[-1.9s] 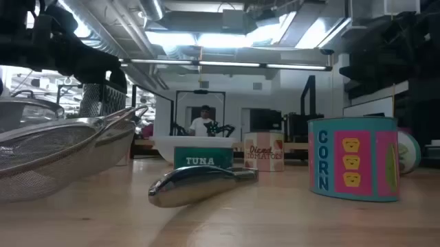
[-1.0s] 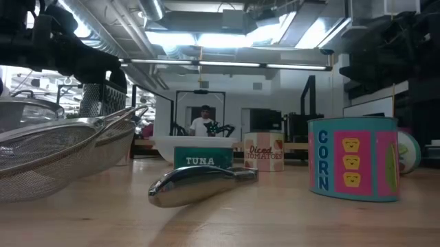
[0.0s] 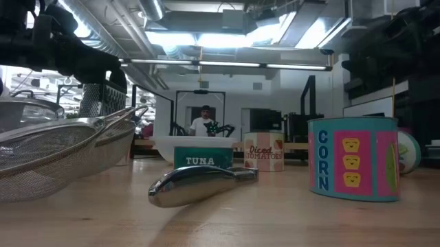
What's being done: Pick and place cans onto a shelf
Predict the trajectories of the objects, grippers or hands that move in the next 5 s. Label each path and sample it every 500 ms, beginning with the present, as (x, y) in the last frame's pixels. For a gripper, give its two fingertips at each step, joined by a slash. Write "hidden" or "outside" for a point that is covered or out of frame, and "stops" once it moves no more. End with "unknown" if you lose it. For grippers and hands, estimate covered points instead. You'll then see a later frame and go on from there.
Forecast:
chicken soup can: (392, 148) (392, 148) (392, 148) (392, 148) (392, 148) (392, 148) (392, 148) (392, 148) (392, 148) (381, 135) (348, 94)
robot's right gripper: (361, 50)/(345, 64) (387, 26)/(359, 48) outside/(354, 11) (366, 55)/(370, 66) (386, 93)/(394, 93) (383, 120)/(391, 119) (387, 136)/(395, 134) (389, 136)/(393, 135) (391, 135)/(391, 135) (380, 125)/(380, 125) (347, 75)/(348, 75)

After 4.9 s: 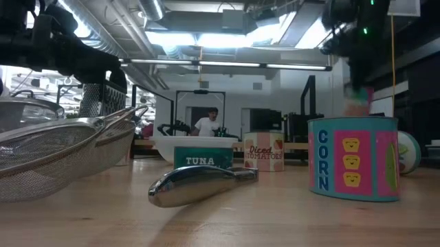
chicken soup can: (358, 102) (309, 63) (280, 82) (278, 104) (276, 113) (280, 123) (280, 126) stops
robot's right gripper: (357, 87)/(357, 87) (310, 51)/(310, 51) (281, 70)/(281, 70) (278, 91)/(278, 91) (275, 99)/(275, 99) (278, 112)/(278, 112) (278, 113)/(279, 113) (278, 113)/(279, 113) (276, 113)/(280, 113) (276, 95)/(280, 96) (292, 21)/(293, 27)

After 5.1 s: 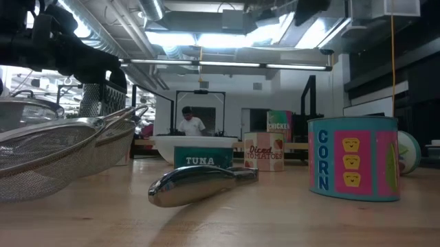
robot's left gripper: (120, 63)/(118, 60) (119, 33)/(116, 28) (134, 19)/(133, 13) (164, 22)/(163, 16) (139, 69)/(140, 63) (125, 117)/(126, 116) (124, 129)/(124, 129) (124, 117)/(125, 118) (105, 119)/(101, 120) (103, 119)/(93, 120) (99, 129)/(89, 129)
robot's right gripper: (299, 18)/(301, 25) (355, 46)/(353, 54) (360, 91)/(359, 97) (360, 98)/(358, 104) (356, 94)/(354, 101) (349, 88)/(346, 96) stops

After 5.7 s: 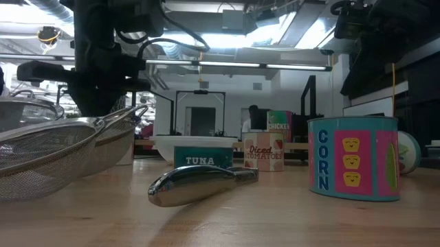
teal and orange carrots can: (119, 149) (145, 124) (171, 98) (184, 82) (191, 88) (187, 114) (180, 128) (181, 128) stops
diced tomatoes can: (264, 152) (270, 152) (275, 152) stops
white plastic tub: (194, 150) (202, 151) (210, 151) stops
robot's left gripper: (100, 136)/(98, 136) (123, 117)/(123, 117) (168, 81)/(167, 80) (187, 67)/(187, 67) (196, 75)/(196, 75) (183, 113)/(183, 113) (183, 120)/(184, 120) (187, 120)/(187, 120) (187, 121)/(187, 121) (186, 125)/(186, 125) (187, 125)/(189, 126)

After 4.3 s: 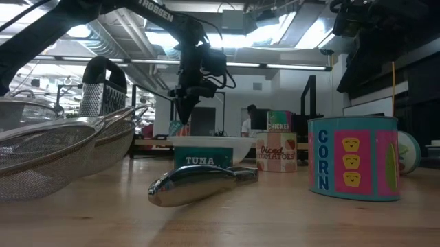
robot's left gripper: (184, 125)/(184, 125) (187, 125)/(188, 125) (186, 125)/(189, 125) (187, 118)/(189, 118) (204, 94)/(206, 93) (239, 70)/(240, 68) (278, 41)/(279, 36) (292, 94)/(294, 92) (289, 132)/(290, 133) (288, 131)/(289, 133) (282, 128)/(284, 130)
robot's right gripper: (344, 83)/(340, 91) (344, 83)/(340, 91) (344, 83)/(340, 91) (344, 83)/(340, 91) (343, 83)/(340, 91) (343, 83)/(340, 91) (357, 79)/(351, 90) (373, 62)/(363, 76) stops

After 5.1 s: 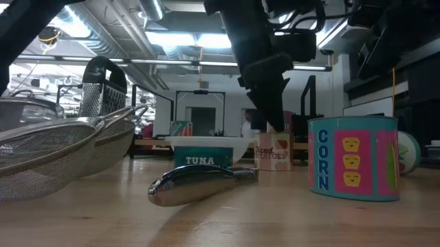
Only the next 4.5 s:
diced tomatoes can: (274, 152) (273, 151) (273, 151) (258, 95) (224, 58) (189, 89) (176, 122) (174, 127) (174, 113) (171, 122)
robot's left gripper: (280, 129)/(281, 131) (276, 140)/(278, 141) (279, 139)/(279, 139) (277, 72)/(277, 72) (220, 36)/(220, 36) (192, 82)/(192, 82) (181, 120)/(181, 120) (181, 122)/(181, 122) (181, 104)/(181, 104) (180, 116)/(180, 116)

